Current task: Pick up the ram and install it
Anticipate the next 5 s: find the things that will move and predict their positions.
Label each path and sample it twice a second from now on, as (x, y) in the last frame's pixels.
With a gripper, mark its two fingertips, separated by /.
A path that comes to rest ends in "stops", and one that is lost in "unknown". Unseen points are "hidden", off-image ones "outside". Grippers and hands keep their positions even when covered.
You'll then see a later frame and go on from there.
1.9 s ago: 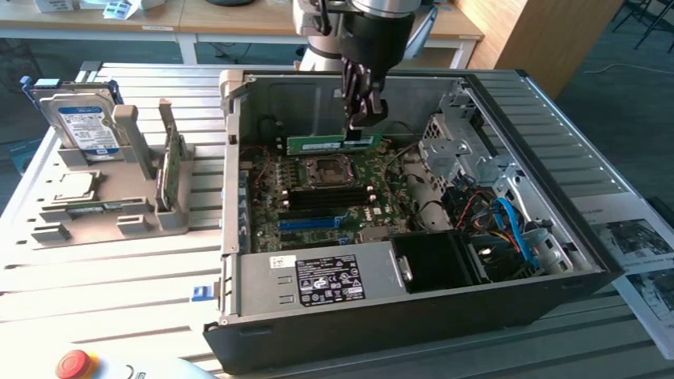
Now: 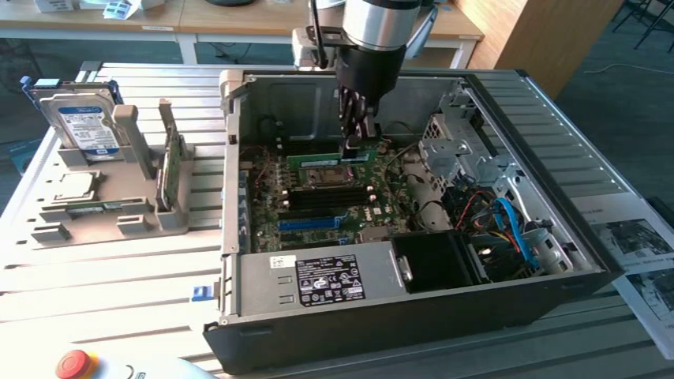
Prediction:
green RAM stick: (332, 161) (332, 165) (331, 168) (331, 172) (331, 173) (331, 175) (331, 177) stops
gripper: (346, 156)/(346, 157) (345, 160)/(345, 161) (344, 164)/(344, 165) (343, 167)/(344, 168) (343, 169)/(343, 170) (343, 172)/(343, 173) (342, 174)/(342, 175) stops

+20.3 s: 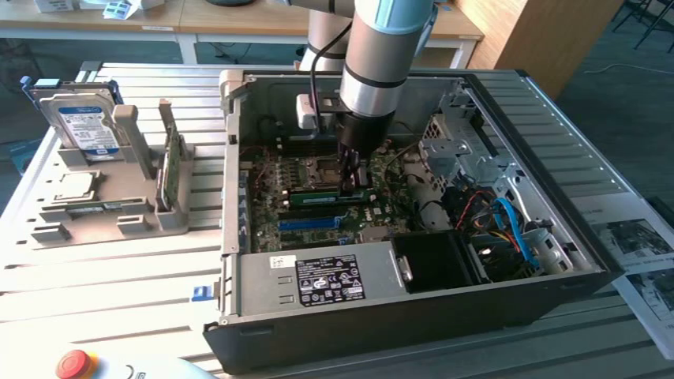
gripper: (342, 195)/(343, 196) (342, 194)/(343, 196) (342, 192)/(343, 199) (342, 192)/(343, 199) (342, 191)/(343, 199) (342, 189)/(344, 196) (343, 185)/(345, 193) (344, 181)/(346, 188) (345, 175)/(347, 182) (347, 168)/(349, 176) (348, 162)/(350, 169)

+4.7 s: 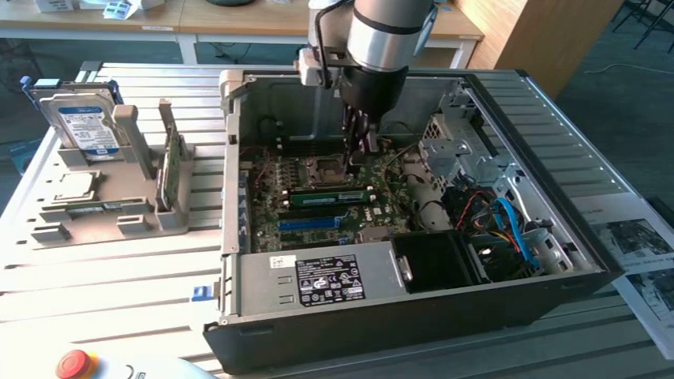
gripper: (348, 166)/(349, 173) (349, 159)/(351, 167) (351, 153)/(353, 160) (352, 146)/(354, 153) (353, 139)/(356, 147) (355, 133)/(357, 140) (356, 127)/(359, 134) stops

